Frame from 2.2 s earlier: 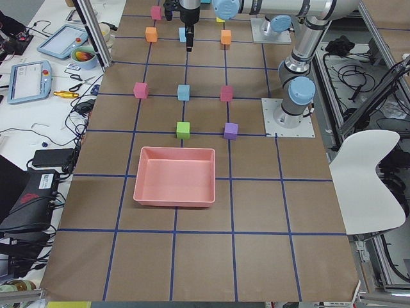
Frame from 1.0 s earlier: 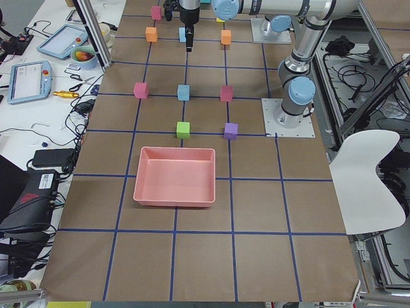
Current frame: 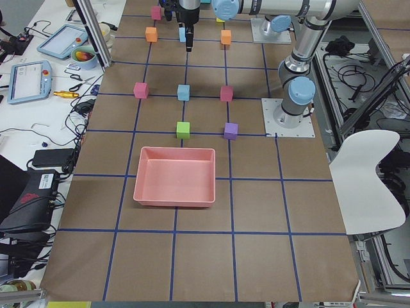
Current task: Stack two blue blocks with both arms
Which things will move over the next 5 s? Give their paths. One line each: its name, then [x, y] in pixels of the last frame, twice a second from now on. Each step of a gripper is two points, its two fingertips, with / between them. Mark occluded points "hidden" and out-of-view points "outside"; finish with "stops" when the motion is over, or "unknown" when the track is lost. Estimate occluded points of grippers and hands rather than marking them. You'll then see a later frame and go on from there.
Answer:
light blue block: [184, 35] [184, 35] [184, 35] [184, 35] [178, 31] [169, 30] [159, 40] [154, 48] [153, 55] [153, 59] [153, 60]
robot's left gripper: [189, 52]/[188, 38] [189, 52]/[188, 38] [189, 52]/[188, 38] [189, 52]/[188, 38] [189, 52]/[189, 38] [189, 52]/[188, 38] [189, 52]/[189, 38] [189, 52]/[189, 38] [192, 53]/[192, 39] [190, 57]/[190, 44] [184, 70]/[184, 57]
robot's right gripper: [181, 27]/[181, 19] [186, 34]/[184, 26] [187, 39]/[185, 31] [187, 41]/[185, 34] [182, 37]/[182, 32] [169, 33]/[169, 27] [157, 45]/[158, 40] [155, 53]/[156, 48] [154, 61]/[155, 56] [156, 64]/[156, 59] [154, 59]/[156, 50]

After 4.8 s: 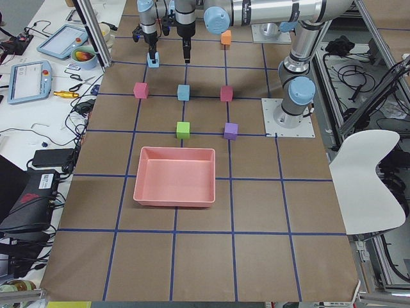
light blue block: [183, 92] [183, 92] [183, 92] [183, 92] [181, 90] [167, 72] [152, 54] stops
robot's left gripper: [187, 64]/[187, 51] [179, 82]/[179, 69] [178, 92]/[179, 80] [183, 96]/[184, 84] [185, 97]/[185, 88] [171, 84]/[171, 76] [154, 59]/[154, 52] [151, 54]/[151, 48] [151, 54]/[152, 49] stops
robot's right gripper: [155, 63]/[156, 55] [157, 43]/[159, 34] [164, 14]/[165, 6] outside outside outside outside stops

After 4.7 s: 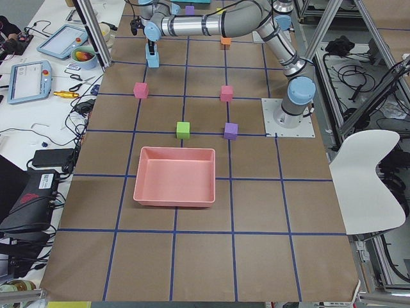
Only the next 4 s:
robot's left gripper: [153, 55]/[153, 49] [154, 56]/[154, 51] [154, 58]/[154, 47] [154, 51]/[154, 40] [155, 47]/[156, 35] [181, 48]/[183, 36] [196, 50]/[197, 37] [189, 47]/[190, 34] [188, 47]/[190, 34]

